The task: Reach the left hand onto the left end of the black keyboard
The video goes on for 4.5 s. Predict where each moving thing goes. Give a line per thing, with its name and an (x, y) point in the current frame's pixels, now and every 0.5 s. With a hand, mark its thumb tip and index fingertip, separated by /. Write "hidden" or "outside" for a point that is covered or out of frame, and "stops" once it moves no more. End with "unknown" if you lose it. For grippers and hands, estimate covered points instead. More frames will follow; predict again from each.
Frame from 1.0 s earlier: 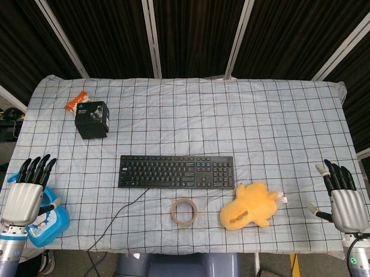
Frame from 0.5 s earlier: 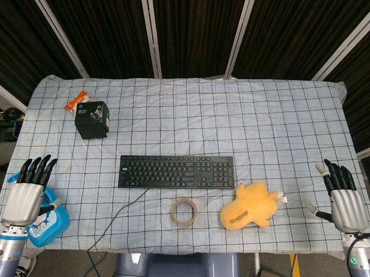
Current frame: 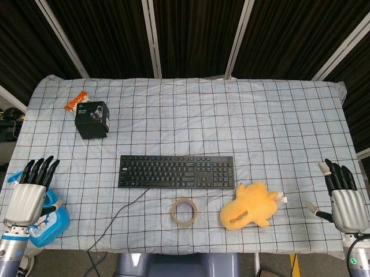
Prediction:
left robot hand: (61, 201)/(58, 160) (76, 203)/(82, 165) (102, 197)/(120, 174) (113, 197)/(128, 179) (120, 201)/(134, 182) (119, 202)/(132, 183) (120, 202)/(132, 184) (122, 202)/(133, 184) (123, 202)/(135, 183) (124, 189)/(136, 160)

